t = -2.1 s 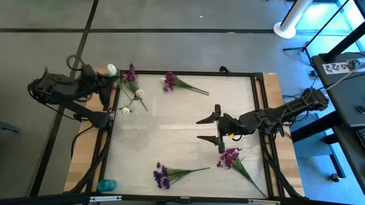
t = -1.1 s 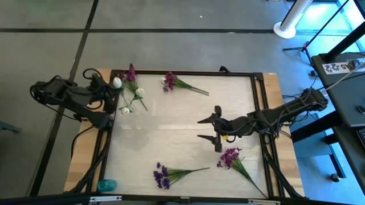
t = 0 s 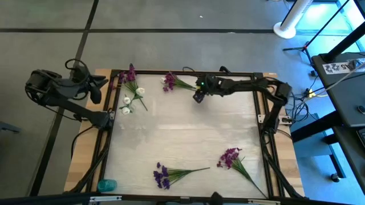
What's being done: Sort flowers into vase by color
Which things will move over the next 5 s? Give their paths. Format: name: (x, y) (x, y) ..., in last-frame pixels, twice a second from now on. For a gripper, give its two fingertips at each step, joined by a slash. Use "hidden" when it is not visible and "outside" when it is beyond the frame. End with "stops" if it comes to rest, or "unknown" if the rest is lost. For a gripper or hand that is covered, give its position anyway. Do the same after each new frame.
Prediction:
white tulip: (180, 85) (180, 86) (181, 95) (173, 102) (172, 102) (171, 102) (171, 102) (168, 99) (163, 94) (157, 89) (153, 86)
magenta flower bunch: (179, 84) (179, 84) (183, 100) (179, 112) (177, 111) (184, 107) (191, 103) (195, 101) stops
robot's left gripper: (106, 78)/(108, 81) (109, 81)/(112, 84) (109, 81)/(112, 84) (110, 81)/(112, 84) (110, 81)/(112, 84) (110, 82)/(112, 84) (110, 83)/(112, 86) (112, 83)/(114, 86) (112, 80)/(114, 83) (115, 76)/(116, 79) (133, 86)/(133, 93)
robot's right gripper: (196, 92)/(202, 86) (201, 96)/(203, 94) (206, 114)/(206, 113) (189, 120)/(191, 114) (186, 118)/(187, 115) (188, 108)/(189, 107) (204, 106)/(206, 103) (189, 118)/(192, 112) (190, 117)/(190, 116) (182, 107)/(182, 107) (180, 111)/(180, 111)

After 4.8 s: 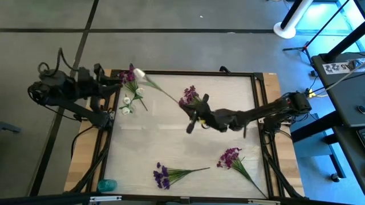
white tulip: (153, 85) (153, 87) (153, 88) (154, 85) (135, 69) (109, 58) (113, 70) (119, 77) (117, 85) (119, 96) (120, 101)
robot's left gripper: (124, 82)/(124, 86) (150, 97)/(149, 107) (167, 93)/(167, 102) (168, 95)/(168, 95) (150, 81)/(150, 81) (109, 61)/(109, 61) (121, 79)/(121, 79) (124, 86)/(124, 86) (122, 90)/(123, 92) (106, 97)/(107, 100) (103, 98)/(100, 103)
robot's right gripper: (180, 105)/(180, 105) (180, 113)/(180, 113) (177, 108)/(177, 108) (176, 107)/(177, 106) (180, 122)/(182, 108) (188, 155)/(187, 138) (189, 155)/(189, 138) (189, 155)/(188, 139) (189, 154)/(189, 138) (190, 138)/(193, 125) (193, 109)/(200, 101)

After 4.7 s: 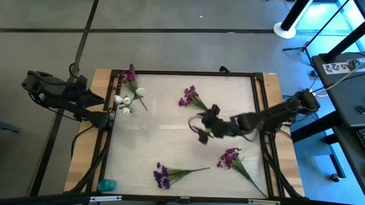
magenta flower bunch: (195, 101) (190, 102) (186, 102) (181, 103) (185, 151) (180, 158) (181, 154) (182, 147) (181, 145) (159, 155) (96, 185)
robot's left gripper: (104, 100)/(105, 103) (106, 96)/(102, 102) (131, 106)/(127, 113) (134, 127)/(128, 134) (138, 163)/(133, 170) (173, 152)/(171, 162) (181, 147)/(181, 158) (186, 141)/(185, 152) (184, 147)/(184, 148) (164, 159)/(164, 160) (110, 189)/(109, 190)
robot's right gripper: (192, 126)/(197, 114) (196, 107)/(203, 100) (198, 103)/(199, 102) (185, 110)/(185, 110) (189, 161)/(188, 160) (180, 159)/(180, 158) (185, 155)/(185, 154) (180, 145)/(180, 144) (179, 150)/(179, 145) (195, 174)/(188, 155) (194, 184)/(189, 165)

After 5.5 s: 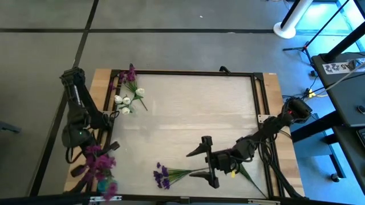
magenta flower bunch: (100, 169) (78, 170) (76, 172) (75, 173) (76, 174) (83, 176) (90, 178) (94, 180) (93, 182) stops
robot's left gripper: (110, 177)/(110, 177) (92, 180)/(92, 180) (85, 182)/(84, 182) (87, 181)/(86, 181) (88, 187)/(87, 187) (93, 189)/(92, 190) (101, 186)/(96, 188) (99, 180)/(93, 183) (101, 168)/(95, 171) (105, 155)/(99, 159) (114, 134)/(110, 140)
robot's right gripper: (190, 176)/(187, 157) (183, 153)/(185, 135) (180, 144)/(183, 127) (180, 142)/(184, 126) (180, 142)/(184, 126) (180, 142)/(184, 126) (179, 144)/(183, 127) (176, 135)/(181, 119) (175, 135)/(180, 119) (173, 150)/(174, 135) (181, 173)/(179, 160)

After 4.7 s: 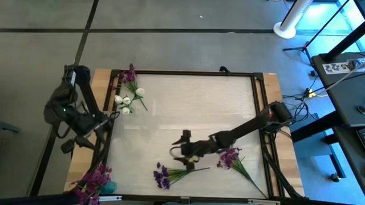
dark purple flower bunch: (172, 175) (164, 173) (156, 171) (148, 169) (146, 157) (147, 154) (147, 150) (143, 143) (134, 142) (115, 153) (104, 164)
robot's left gripper: (107, 148)/(101, 153) (117, 130)/(114, 136) (120, 126)/(117, 132) (128, 141)/(125, 148) (150, 148)/(148, 155) (160, 148)/(158, 155) (164, 143)/(163, 150) (162, 146)/(162, 146) (157, 141)/(157, 142) (125, 162)/(124, 163) (107, 175)/(107, 176)
robot's right gripper: (174, 159)/(173, 145) (184, 177)/(181, 165) (181, 172)/(180, 169) (163, 164)/(163, 164) (157, 154)/(156, 153) (158, 152)/(158, 151) (157, 147)/(157, 146) (158, 153)/(158, 146) (160, 155)/(163, 142) (164, 156)/(165, 146) (164, 154)/(166, 144)

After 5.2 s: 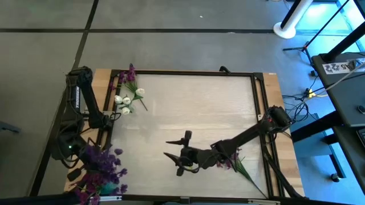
magenta flower bunch: (93, 184) (92, 187) (92, 187) (96, 184) (103, 177) (113, 169) (117, 172) (125, 174) (127, 175) (128, 175) (125, 181)
dark purple flower bunch: (104, 165) (100, 165) (103, 165) (106, 163) (108, 158) (114, 153) (114, 157) (124, 160) (126, 161) (127, 162) (129, 167)
teal glass vase: (107, 187) (107, 187) (108, 187) (110, 185) (114, 180) (120, 175) (128, 171) (136, 171) (136, 172) (136, 173) (136, 178)
robot's left gripper: (107, 175)/(107, 176) (100, 179)/(99, 180) (104, 178)/(104, 178) (108, 177)/(107, 178) (115, 168)/(114, 169) (121, 163)/(121, 164) (125, 165)/(125, 166) (137, 167)/(136, 168) (135, 165)/(133, 171) (134, 165)/(131, 170) (133, 173)/(133, 174)

